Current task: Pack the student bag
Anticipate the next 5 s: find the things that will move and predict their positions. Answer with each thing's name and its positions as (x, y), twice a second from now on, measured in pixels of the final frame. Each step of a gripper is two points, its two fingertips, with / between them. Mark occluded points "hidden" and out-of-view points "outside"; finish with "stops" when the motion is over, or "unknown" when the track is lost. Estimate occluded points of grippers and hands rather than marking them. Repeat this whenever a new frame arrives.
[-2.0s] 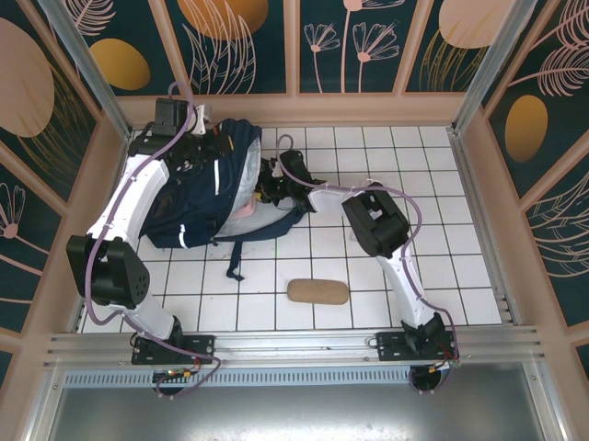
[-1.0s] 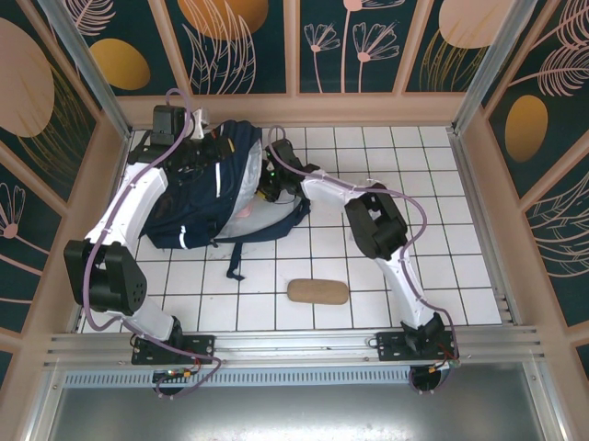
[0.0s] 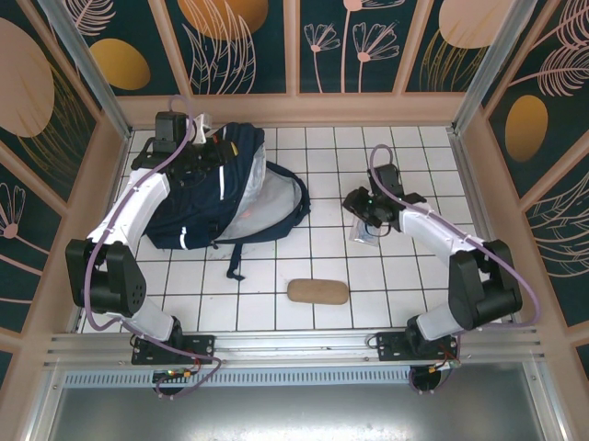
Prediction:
brown glasses case: (318, 291) (318, 291) (318, 291) (318, 289) (321, 276) (311, 248) (278, 189) (275, 189) (283, 193) (289, 196) (290, 198)
robot's left gripper: (234, 151)/(234, 151) (234, 152)/(234, 151) (235, 152)/(235, 152) (235, 154)/(236, 154) (235, 154)/(236, 154) (236, 155)/(236, 154) (236, 156)/(237, 156) (237, 157)/(237, 157) (237, 156)/(237, 156) (240, 159)/(240, 159) (241, 162)/(241, 162)
robot's right gripper: (347, 204)/(357, 211) (317, 240)/(339, 243) (302, 292)/(331, 279) (304, 297)/(332, 280) (313, 288)/(334, 278) (306, 259)/(315, 257) (272, 194)/(280, 197) (260, 191)/(278, 203) (269, 194)/(293, 204) (290, 180)/(315, 190) (367, 194)/(384, 205)

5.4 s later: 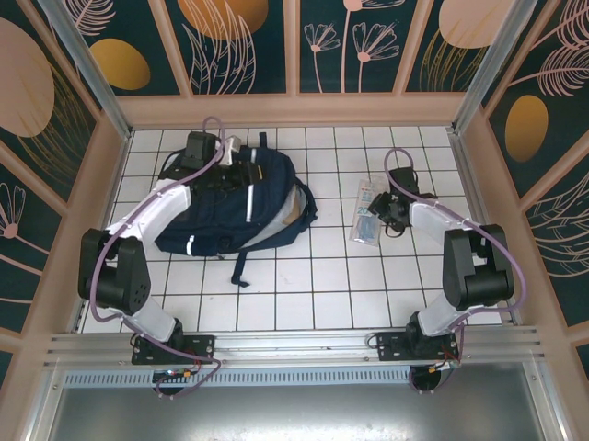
clear plastic stationery packet: (368, 211) (368, 211) (366, 211) (360, 207) (357, 202) (357, 200) (350, 201) (333, 200) (306, 195) (277, 190) (267, 188)
robot's left gripper: (252, 177)/(259, 175) (305, 192)/(311, 191) (341, 217)/(345, 217) (343, 216)/(346, 216) (339, 211)/(344, 211) (299, 172)/(307, 173) (272, 184)/(282, 187) (272, 184)/(273, 184) (253, 159)/(253, 159) (248, 155)/(248, 155) (248, 157)/(248, 156)
robot's right gripper: (376, 209)/(390, 219) (375, 214)/(387, 223) (371, 213)/(382, 222) (359, 210)/(368, 217) (362, 209)/(363, 209) (360, 206)/(361, 207) (354, 208)/(354, 208) (337, 208)/(338, 208) (306, 193)/(307, 194) (256, 189)/(257, 190) (242, 190)/(256, 199)

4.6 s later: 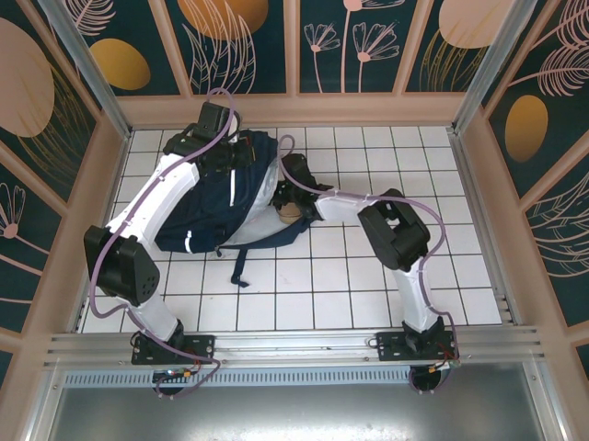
robot's left gripper: (248, 156)/(249, 156) (248, 157)/(248, 157) (250, 165)/(261, 162) (217, 190)/(235, 182) (191, 251)/(204, 236) (195, 262)/(203, 250) (205, 243)/(205, 242) stops
robot's right gripper: (247, 190)/(247, 191) (246, 190)/(260, 199) (292, 199)/(309, 209) (292, 206)/(308, 212) (246, 230)/(263, 229) (245, 239)/(261, 237) (258, 220)/(274, 218) (232, 243)/(245, 240) (228, 252)/(238, 251) stops

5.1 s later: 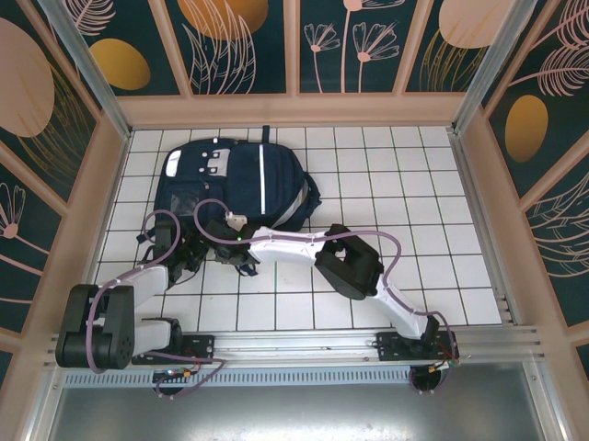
navy blue backpack: (233, 193) (234, 192) (232, 192) (231, 193) (229, 193) (227, 192) (225, 188) (225, 184) (225, 184) stops
robot's left gripper: (208, 244)/(208, 244) (210, 244)/(210, 244) (210, 244)/(210, 243) (205, 245)/(205, 244) (193, 246)/(193, 246) (190, 241)/(190, 241) (175, 219)/(177, 214) (188, 230)/(196, 215) (216, 249)/(222, 232) (225, 241)/(225, 240) (215, 240)/(215, 239)
robot's right gripper: (226, 251)/(238, 251) (232, 251)/(239, 252) (235, 251)/(236, 251) (240, 251)/(241, 251) (286, 239)/(287, 239) (298, 228)/(299, 228) (243, 248)/(243, 248) (245, 249)/(245, 249) (245, 249)/(246, 249) (246, 248)/(246, 248) (292, 224)/(292, 224)

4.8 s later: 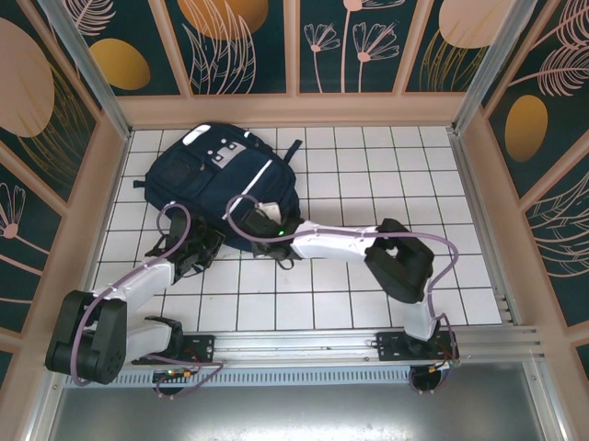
navy blue backpack: (223, 185) (217, 186) (211, 182) (212, 180) (213, 180) (213, 180) (213, 181) (213, 183) (215, 182) (216, 183) (221, 184)
robot's left gripper: (220, 240)/(220, 240) (205, 237)/(205, 237) (176, 226)/(176, 226) (167, 224)/(177, 206) (212, 241)/(218, 224) (228, 236)/(232, 225) (220, 229)/(220, 229) (211, 227)/(211, 227) (205, 219)/(205, 219) (211, 227)/(211, 227) (230, 228)/(230, 228)
robot's right gripper: (268, 239)/(269, 239) (300, 204)/(301, 204) (273, 218)/(273, 218) (257, 228)/(257, 228) (256, 229)/(257, 228) (256, 229)/(257, 229) (264, 223)/(264, 223) (280, 199)/(281, 198) (280, 185)/(280, 185) (285, 188)/(295, 188) (328, 174)/(349, 178)

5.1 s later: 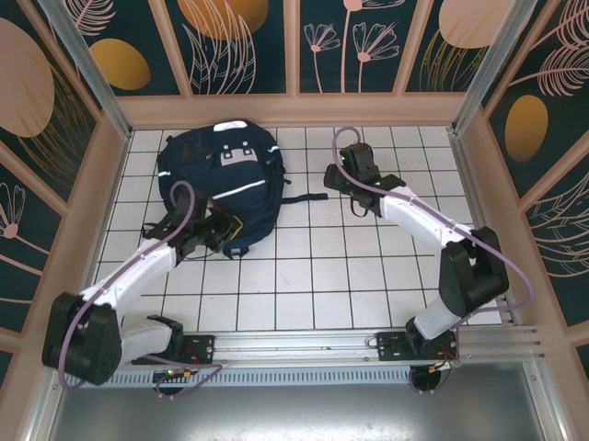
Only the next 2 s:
navy blue backpack: (222, 185) (238, 179) stops
robot's left gripper: (239, 226)/(239, 226) (291, 205)/(300, 197) (238, 173)/(265, 157) (140, 210)/(172, 196) (146, 214)/(178, 202)
robot's right gripper: (333, 174)/(356, 180) (351, 174)/(383, 185) (368, 185)/(401, 192) (406, 184)/(437, 197) (410, 197)/(440, 207)

